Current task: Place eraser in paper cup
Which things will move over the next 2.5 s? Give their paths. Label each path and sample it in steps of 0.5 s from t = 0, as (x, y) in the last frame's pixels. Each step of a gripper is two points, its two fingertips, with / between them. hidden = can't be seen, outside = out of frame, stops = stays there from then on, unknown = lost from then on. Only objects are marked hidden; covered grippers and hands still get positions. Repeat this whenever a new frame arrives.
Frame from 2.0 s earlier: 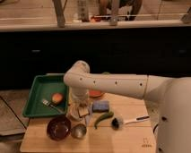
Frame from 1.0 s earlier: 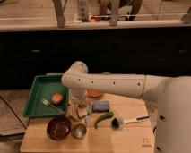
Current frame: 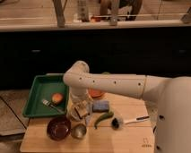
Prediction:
robot's right gripper: (90, 104)/(71, 114) (93, 104)/(73, 113) (95, 103)/(75, 111) stops

